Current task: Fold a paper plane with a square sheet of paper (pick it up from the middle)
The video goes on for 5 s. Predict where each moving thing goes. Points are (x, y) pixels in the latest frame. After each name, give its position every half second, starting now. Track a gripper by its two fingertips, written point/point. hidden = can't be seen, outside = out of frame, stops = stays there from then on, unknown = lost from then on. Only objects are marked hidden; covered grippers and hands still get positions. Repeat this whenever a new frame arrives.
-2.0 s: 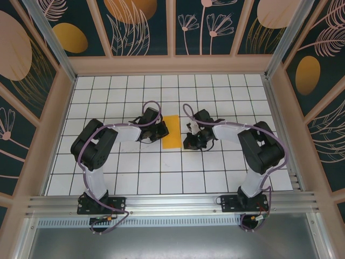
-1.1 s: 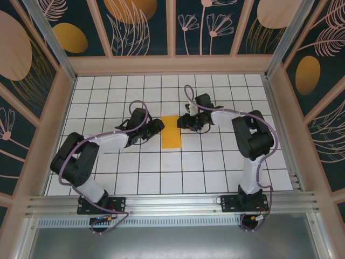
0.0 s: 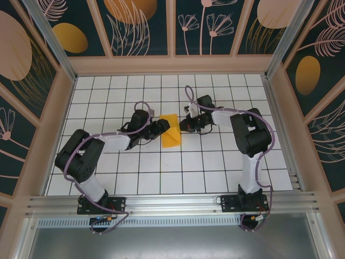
orange sheet of paper: (170, 131) (171, 129) (171, 128) (161, 117) (151, 106) (150, 104) (156, 114) (156, 119) (156, 119) (156, 120) (161, 124)
robot's left gripper: (163, 130)/(169, 126) (166, 132)/(171, 128) (170, 128)/(173, 126) (169, 123)/(169, 122) (154, 98)/(154, 98) (152, 110)/(152, 111) (155, 120)/(159, 122) (153, 105)/(168, 104) (118, 118)/(135, 110) (118, 120)/(134, 110) (115, 120)/(132, 110)
robot's right gripper: (178, 130)/(178, 130) (180, 127)/(180, 127) (179, 126)/(182, 127) (190, 101)/(200, 105) (208, 90)/(222, 97) (219, 90)/(231, 102) (217, 94)/(229, 106) (203, 101)/(211, 108) (153, 115)/(160, 117) (146, 124)/(153, 124) (153, 132)/(159, 130)

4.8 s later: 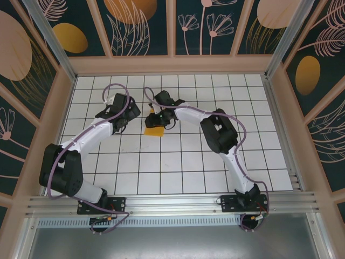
orange sheet of paper: (156, 120) (168, 131) stops
robot's left gripper: (116, 119)/(133, 110) (122, 119)/(137, 109) (153, 119)/(161, 114) (161, 125)/(168, 121) (159, 126)/(166, 122) (159, 126)/(166, 122) (159, 126)/(166, 122) (161, 125)/(168, 121) (164, 120)/(170, 116) (162, 126)/(169, 122) (162, 125)/(168, 121)
robot's right gripper: (148, 127)/(154, 126) (161, 138)/(167, 135) (177, 130)/(186, 133) (176, 134)/(183, 138) (174, 138)/(181, 142) (171, 138)/(176, 141) (176, 140)/(177, 141) (177, 141)/(178, 141) (179, 144)/(179, 144) (177, 140)/(178, 140) (173, 135)/(173, 135)

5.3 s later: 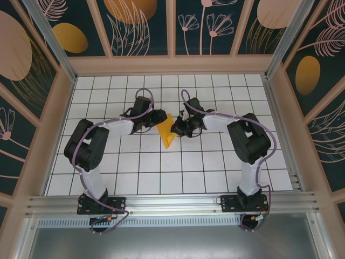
robot's left gripper: (160, 119)/(165, 116) (159, 125)/(164, 123) (159, 125)/(164, 123) (159, 126)/(164, 123) (159, 126)/(164, 123) (160, 126)/(164, 123) (159, 125)/(164, 123) (153, 119)/(159, 116) (145, 127)/(151, 123) (148, 132)/(153, 128) (155, 134)/(158, 132)
robot's right gripper: (171, 133)/(171, 133) (169, 133)/(169, 133) (167, 132)/(168, 132) (167, 133)/(167, 133) (166, 133)/(166, 134) (165, 133)/(165, 133) (165, 133)/(165, 133) (165, 133)/(166, 133) (163, 130)/(168, 133) stops

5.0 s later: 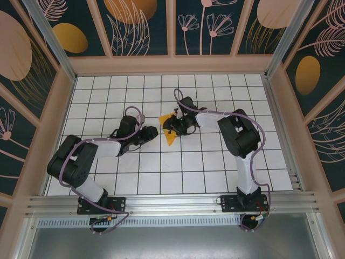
robot's left gripper: (155, 134)/(158, 132) (160, 132)/(161, 131) (164, 129)/(165, 129) (165, 130)/(165, 130) stops
robot's right gripper: (164, 130)/(169, 133) (168, 132)/(169, 133) (168, 133)/(169, 133) (169, 133)/(169, 133) (170, 132)/(170, 133) (170, 133)/(170, 133) (174, 128)/(175, 128) (176, 132)/(176, 132) (182, 129)/(182, 129) (176, 129)/(176, 130) (186, 122)/(186, 122)

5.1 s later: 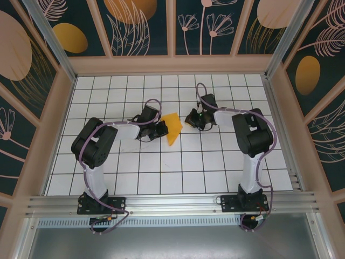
robot's right gripper: (186, 122)/(186, 122) (172, 141)/(172, 141) (172, 142)/(172, 142) (170, 141)/(170, 141) (171, 144)/(171, 144) (169, 140)/(169, 140) (169, 146)/(169, 146) (172, 145)/(172, 145) (171, 138)/(171, 138) (176, 137)/(176, 137) (175, 132)/(175, 132)

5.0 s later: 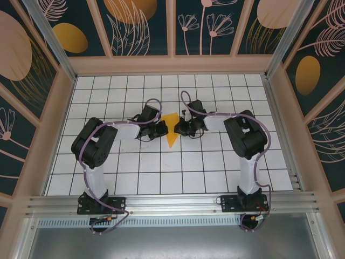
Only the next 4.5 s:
orange sheet of paper: (171, 128) (174, 135) (174, 135) (174, 135) (174, 135) (173, 135) (173, 134) (173, 134) (173, 134) (181, 124)
robot's left gripper: (166, 132)/(166, 132) (161, 131)/(162, 131) (171, 146)/(171, 146) (171, 148)/(171, 148) (171, 148)/(171, 148) (170, 146)/(170, 146) (168, 137)/(168, 137) (166, 139)/(166, 139) (166, 139)/(167, 138) (161, 123)/(171, 121)
robot's right gripper: (175, 132)/(175, 132) (176, 139)/(176, 140) (175, 138)/(175, 139) (174, 141)/(174, 141) (179, 139)/(180, 139) (187, 129)/(189, 130) (181, 136)/(185, 138) (180, 134)/(183, 136) (179, 136)/(180, 136) (183, 124)/(183, 124)

